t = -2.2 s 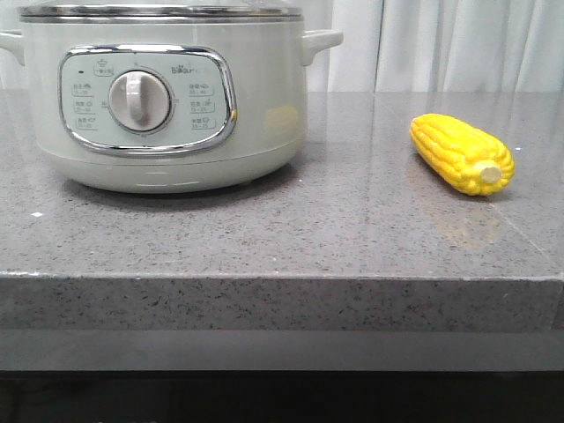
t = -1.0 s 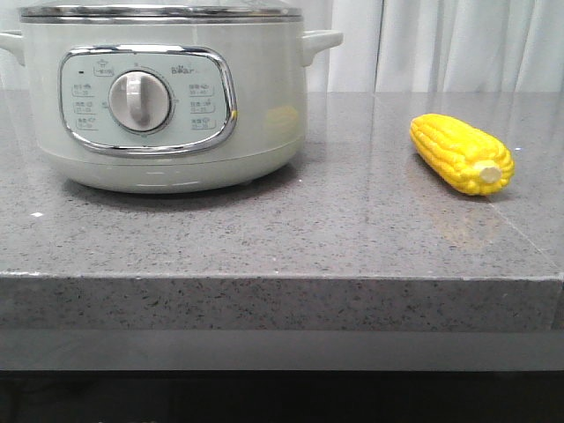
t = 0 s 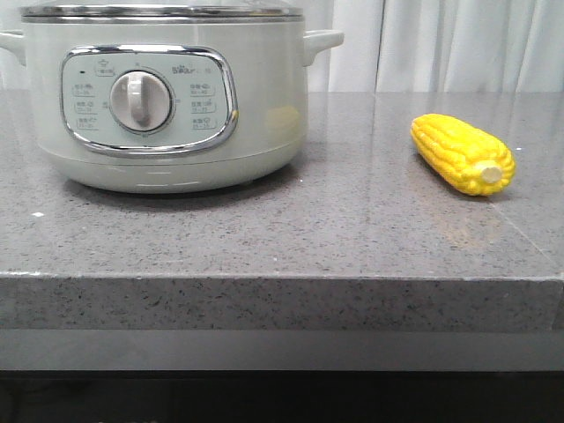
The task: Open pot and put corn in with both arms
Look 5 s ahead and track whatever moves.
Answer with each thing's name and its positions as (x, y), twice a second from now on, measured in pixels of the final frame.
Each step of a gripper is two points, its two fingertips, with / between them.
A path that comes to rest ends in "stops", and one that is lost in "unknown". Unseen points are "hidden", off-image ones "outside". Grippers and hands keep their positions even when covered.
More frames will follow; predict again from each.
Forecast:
robot's right gripper: outside outside outside outside outside outside outside outside outside outside (457, 103)/(517, 113)

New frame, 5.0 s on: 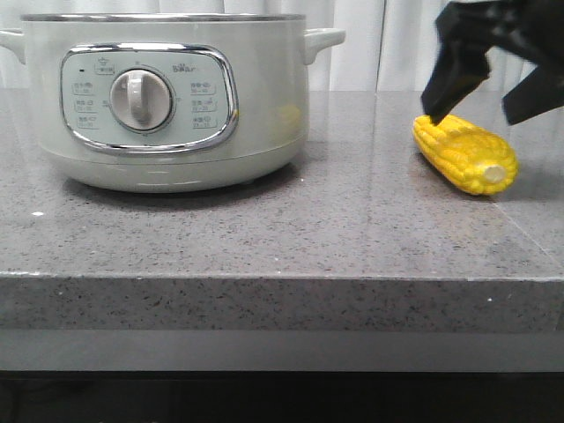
yellow corn cob: (463, 153) (457, 136) (389, 1) (204, 6) hidden hidden hidden hidden hidden hidden hidden
robot's right gripper: (455, 102)/(515, 113) (434, 126)/(470, 132) outside (181, 9)/(221, 18) (178, 1)/(228, 12) outside outside outside outside outside outside

